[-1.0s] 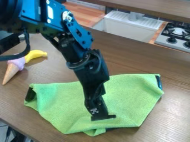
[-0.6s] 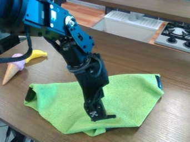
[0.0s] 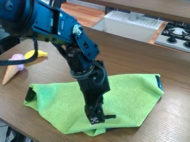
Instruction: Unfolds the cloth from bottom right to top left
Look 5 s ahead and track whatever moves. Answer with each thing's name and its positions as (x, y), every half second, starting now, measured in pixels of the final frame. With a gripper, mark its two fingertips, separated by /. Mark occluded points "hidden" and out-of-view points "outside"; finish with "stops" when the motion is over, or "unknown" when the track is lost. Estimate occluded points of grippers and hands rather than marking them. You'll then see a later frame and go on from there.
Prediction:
green cloth: (95, 103) (95, 103) (95, 103) (95, 103) (95, 103) (95, 103) (96, 103) (95, 102) (97, 97) (98, 89) (98, 80)
yellow toy corn: hidden hidden hidden hidden hidden hidden hidden (101, 106) (101, 105) (101, 102) (101, 100)
black robot gripper: (97, 124)/(101, 119) (97, 126)/(100, 118) (98, 130)/(100, 117) (98, 129)/(100, 117) (99, 132)/(100, 119) (98, 131)/(100, 120) (99, 130)/(101, 124) (99, 101)/(102, 96) (96, 75)/(100, 72) (95, 56)/(98, 53) (94, 37)/(96, 34)

